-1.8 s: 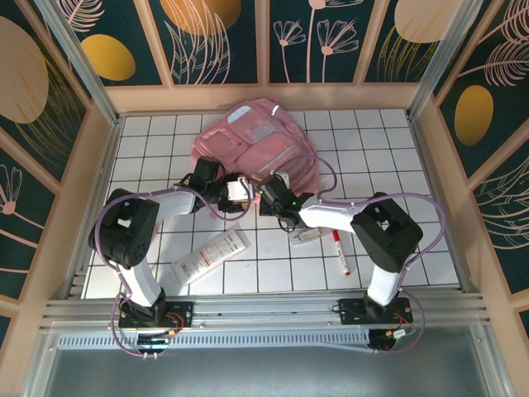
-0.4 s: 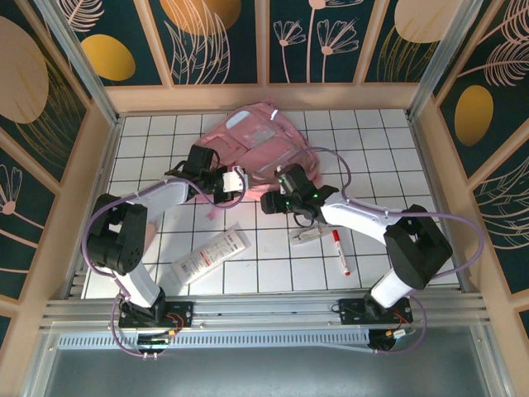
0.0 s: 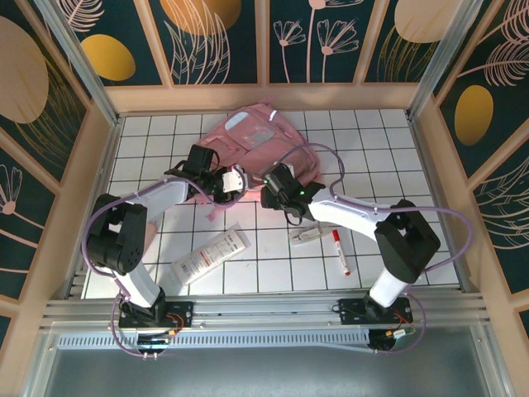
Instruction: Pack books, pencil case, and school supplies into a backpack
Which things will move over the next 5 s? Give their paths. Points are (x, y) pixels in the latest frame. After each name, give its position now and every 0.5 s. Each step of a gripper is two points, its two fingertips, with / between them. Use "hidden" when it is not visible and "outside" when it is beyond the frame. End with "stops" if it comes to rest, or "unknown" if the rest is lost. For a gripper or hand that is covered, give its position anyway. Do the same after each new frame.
pink backpack: (255, 153) (255, 153) (255, 153) (256, 155) (257, 158) (258, 163) (257, 167) (254, 168) (252, 168) (250, 169) (248, 169)
robot's left gripper: (247, 191)/(247, 191) (247, 191)/(247, 191) (247, 191)/(247, 191) (248, 190)/(248, 190) (243, 187)/(243, 187) (229, 174)/(234, 201) (250, 200)/(250, 216) (247, 207)/(247, 207) (229, 183)/(233, 202) (252, 202)/(251, 217) (246, 209)/(246, 209)
robot's right gripper: (265, 194)/(280, 193) (259, 194)/(274, 194) (269, 193)/(269, 193) (288, 189)/(288, 189) (302, 190)/(302, 190) (266, 204)/(266, 204) (258, 208)/(258, 208) (280, 203)/(280, 203) (288, 206)/(288, 206) (260, 206)/(261, 206) (287, 198)/(287, 198)

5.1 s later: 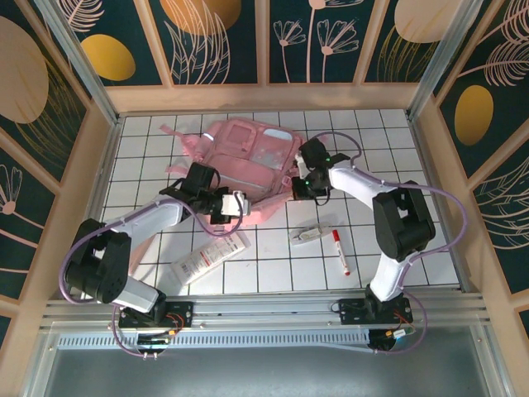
pink backpack: (247, 169) (246, 171) (252, 175) (251, 175) (250, 173) (250, 175) (251, 177) (252, 179) (254, 180) (256, 178) (257, 175)
robot's left gripper: (245, 210)/(245, 210) (247, 214)/(247, 216) (247, 191)/(247, 205) (242, 190)/(241, 206) (243, 187)/(243, 187) (240, 178)/(240, 178) (242, 178)/(242, 179) (243, 177)/(243, 177) (243, 176)/(243, 176) (243, 170)/(243, 170) (244, 169)/(244, 169)
robot's right gripper: (296, 193)/(296, 193) (300, 186)/(303, 186) (315, 171)/(324, 171) (310, 153)/(321, 153) (301, 169)/(310, 158) (303, 171)/(304, 158) (295, 170)/(296, 161) (295, 170)/(295, 169) (300, 175)/(300, 175) (292, 188)/(292, 188) (291, 183)/(292, 176)

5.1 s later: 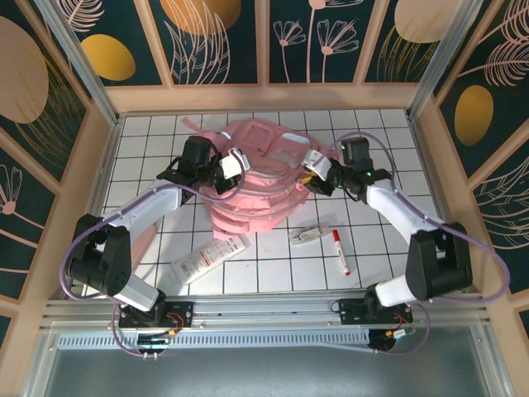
robot's left gripper: (245, 170)/(245, 170) (247, 171)/(247, 172) (247, 172)/(247, 172) (247, 172)/(247, 172) (247, 169)/(247, 169) (244, 164)/(244, 164) (240, 160)/(240, 160) (242, 156)/(243, 156) (247, 161)/(247, 161) (210, 170)/(235, 176) (211, 197)/(229, 192)
robot's right gripper: (301, 179)/(304, 170) (299, 179)/(303, 167) (299, 188)/(301, 176) (297, 184)/(298, 182) (300, 182)/(300, 181) (279, 187)/(279, 187) (259, 196)/(259, 196) (243, 188)/(243, 187) (250, 185)/(255, 181) (261, 204)/(262, 192) (250, 196)/(250, 184)

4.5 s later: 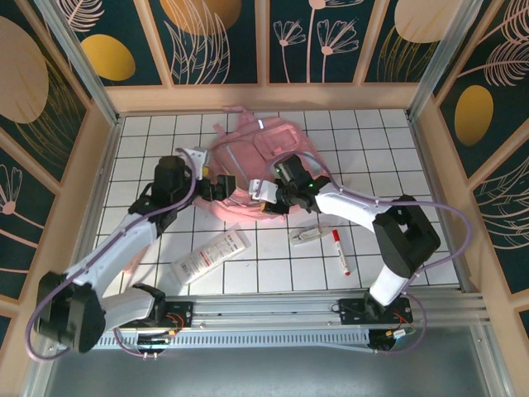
robot's left gripper: (209, 171)/(234, 176) (211, 198)/(229, 192) (217, 203)/(230, 197) (224, 198)/(236, 191) (237, 202)/(249, 195) (243, 195)/(252, 189) (238, 193)/(243, 191) (224, 188)/(224, 188) (196, 186)/(196, 186) (231, 192)/(242, 195) (235, 194)/(236, 194)
robot's right gripper: (261, 204)/(262, 192) (250, 196)/(250, 184) (245, 184)/(245, 183) (251, 169)/(251, 169) (251, 168)/(251, 168) (249, 167)/(250, 166) (248, 168)/(248, 167) (247, 170)/(247, 169) (258, 174)/(258, 173) stops

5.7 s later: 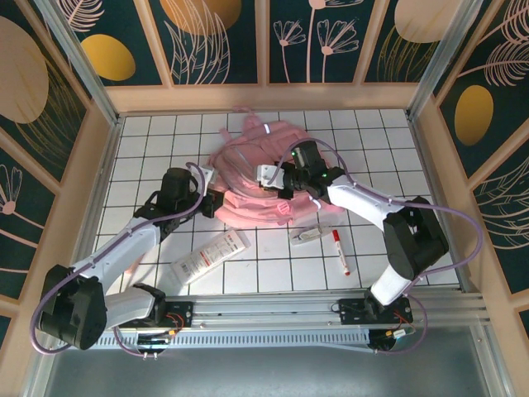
pink backpack: (268, 175) (260, 178) (252, 180) (250, 182) (252, 181) (255, 179) (257, 189) (253, 194) stops
robot's left gripper: (222, 194)/(223, 194) (205, 182)/(205, 182) (201, 177)/(201, 177) (202, 177)/(202, 177) (202, 178)/(202, 178) (196, 174)/(196, 174) (200, 177)/(200, 177) (198, 177)/(198, 177) (182, 163)/(201, 165) (204, 180)/(220, 208) (230, 172)/(235, 188)
robot's right gripper: (261, 181)/(261, 181) (269, 192)/(269, 192) (261, 189)/(262, 173) (222, 186)/(228, 172) (231, 184)/(231, 184) (243, 178)/(243, 178) (256, 180)/(256, 180) (250, 182)/(250, 181) (255, 175)/(255, 175) (256, 172)/(256, 171) (250, 176)/(249, 175)

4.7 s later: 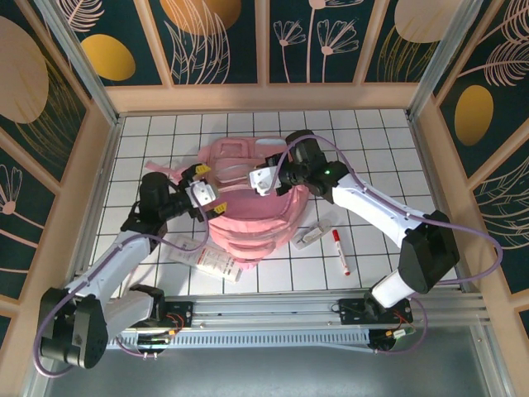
pink backpack: (253, 196) (249, 197) (244, 188) (239, 180) (236, 177) (233, 175) (231, 174) (228, 173) (225, 172) stops
robot's left gripper: (211, 171)/(226, 200) (232, 177)/(233, 179) (223, 156)/(225, 158) (212, 149)/(214, 150) (199, 145)/(202, 145) (204, 147)/(207, 148) (206, 149)/(221, 155) (145, 181)/(174, 170) (135, 195)/(167, 199) (116, 224)/(147, 230) (131, 229)/(160, 231)
robot's right gripper: (253, 173)/(253, 172) (248, 176)/(248, 159) (284, 143)/(313, 141) (290, 224)/(316, 230) (217, 262)/(237, 240) (254, 221)/(282, 213) (255, 197)/(282, 201) (238, 188)/(263, 197) (251, 178)/(276, 186) (267, 181)/(291, 186) (268, 188)/(291, 191)

